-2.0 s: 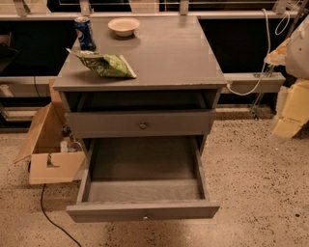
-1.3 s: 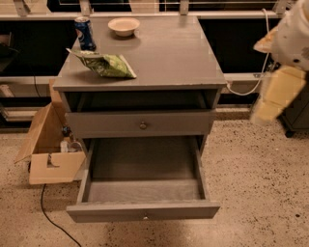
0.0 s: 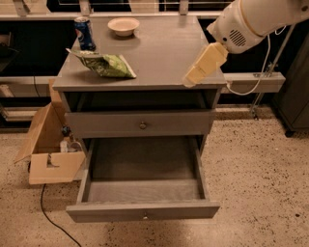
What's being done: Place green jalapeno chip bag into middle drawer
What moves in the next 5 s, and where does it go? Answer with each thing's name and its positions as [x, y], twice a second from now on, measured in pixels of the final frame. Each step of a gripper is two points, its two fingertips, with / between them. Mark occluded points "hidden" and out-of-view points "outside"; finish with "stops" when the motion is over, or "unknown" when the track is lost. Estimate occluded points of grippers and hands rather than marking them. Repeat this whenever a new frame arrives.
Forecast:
green jalapeno chip bag: [105, 65] [105, 65] [105, 65] [105, 65] [105, 65] [105, 65] [105, 65] [105, 65] [105, 65] [102, 63] [98, 60]
robot gripper: [187, 85]/[188, 74] [165, 79]/[165, 69] [142, 73]/[142, 63] [121, 69]/[122, 59] [107, 70]/[108, 60] [101, 73]/[102, 61] [96, 75]/[98, 62] [95, 73]/[98, 62] [98, 68]/[100, 64] [99, 62]/[101, 58] [98, 59]/[100, 55]

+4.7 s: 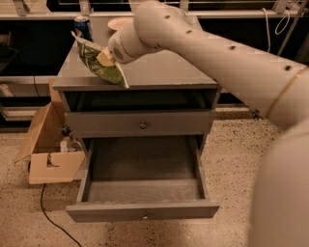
green jalapeno chip bag: [101, 62] [96, 59] [100, 55] [102, 64] [112, 91] [137, 126] [149, 144] [154, 151] [157, 155] [160, 159] [162, 162]
robot gripper: [99, 60]/[101, 56] [98, 59]/[100, 55] [102, 55]/[105, 51] [105, 65]/[107, 61] [114, 91]/[116, 86] [137, 127]/[140, 122] [149, 145]/[151, 141] [154, 152]/[156, 149] [156, 155]/[158, 151] [160, 158]/[162, 154] [162, 160]/[164, 157]

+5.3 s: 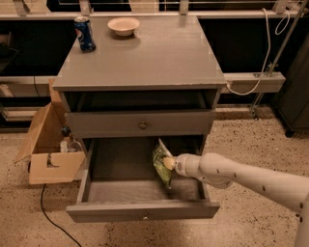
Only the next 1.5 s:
green jalapeno chip bag: [163, 163] [160, 167] [157, 171] [157, 170]
robot gripper: [164, 162]/[165, 158] [160, 162]/[166, 157] [155, 165]/[167, 159] [154, 168]/[167, 162]

